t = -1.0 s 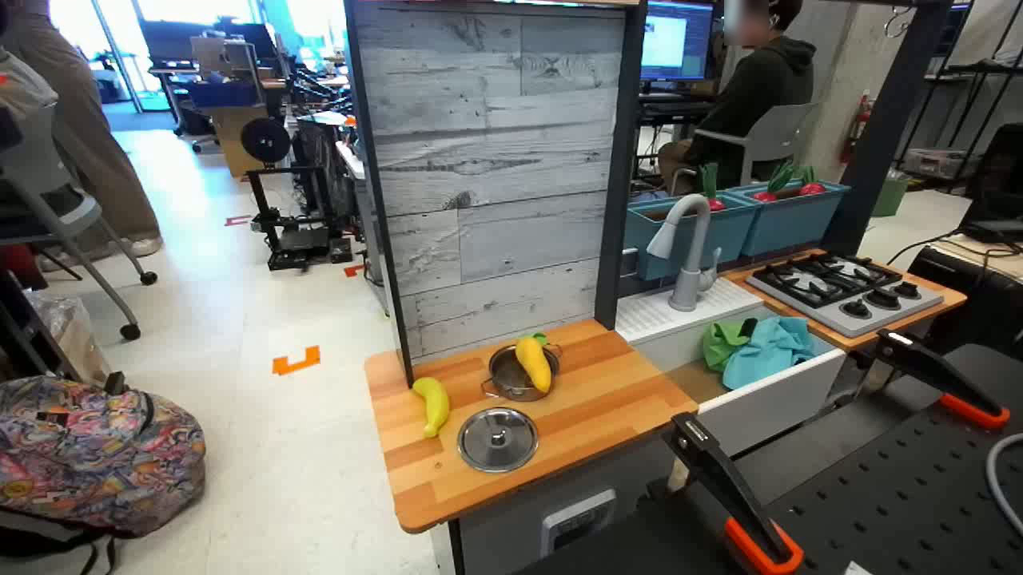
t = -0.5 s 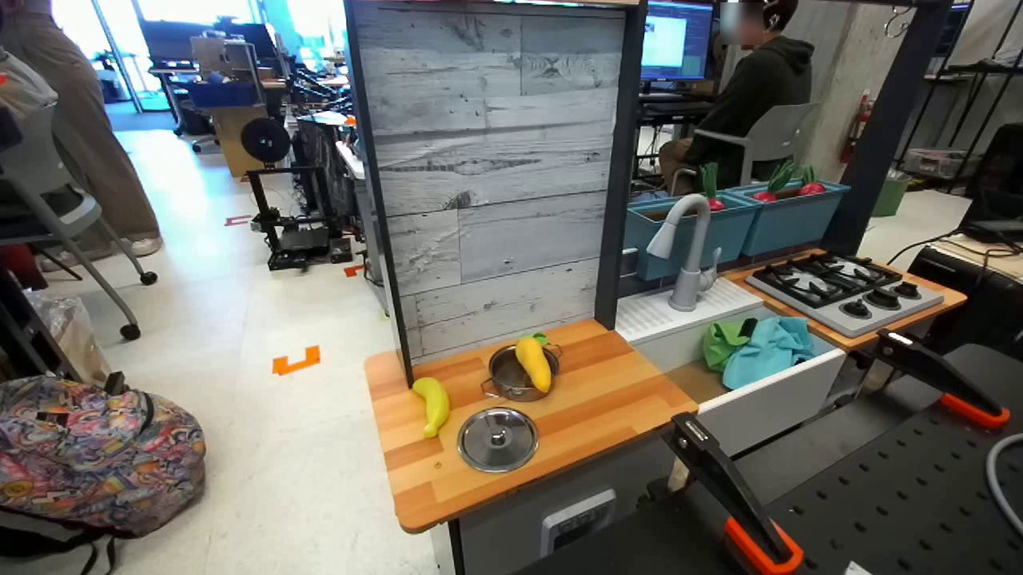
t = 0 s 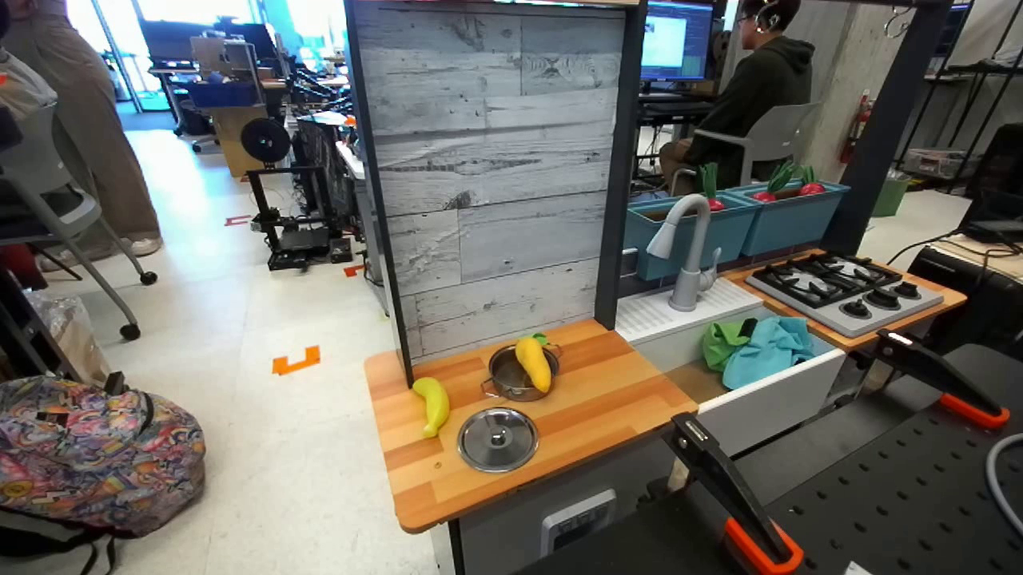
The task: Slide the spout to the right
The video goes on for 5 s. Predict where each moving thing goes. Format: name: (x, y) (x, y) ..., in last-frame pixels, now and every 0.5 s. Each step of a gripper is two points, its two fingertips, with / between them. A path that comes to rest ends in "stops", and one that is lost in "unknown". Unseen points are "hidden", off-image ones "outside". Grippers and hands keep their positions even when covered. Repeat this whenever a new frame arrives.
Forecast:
gray toy faucet spout: (684, 248) (684, 248) (684, 248) (684, 248) (684, 248) (684, 248) (684, 248) (684, 249) (688, 252) (697, 254) (704, 254)
black robot gripper: outside (691, 32)/(772, 59) (665, 85)/(734, 118) (683, 133)/(755, 152) (683, 159)/(762, 181) (665, 188)/(728, 212) (662, 203)/(711, 227) (667, 218)/(693, 231) (677, 222)/(696, 230) (701, 225)/(721, 231) (749, 218)/(768, 221)

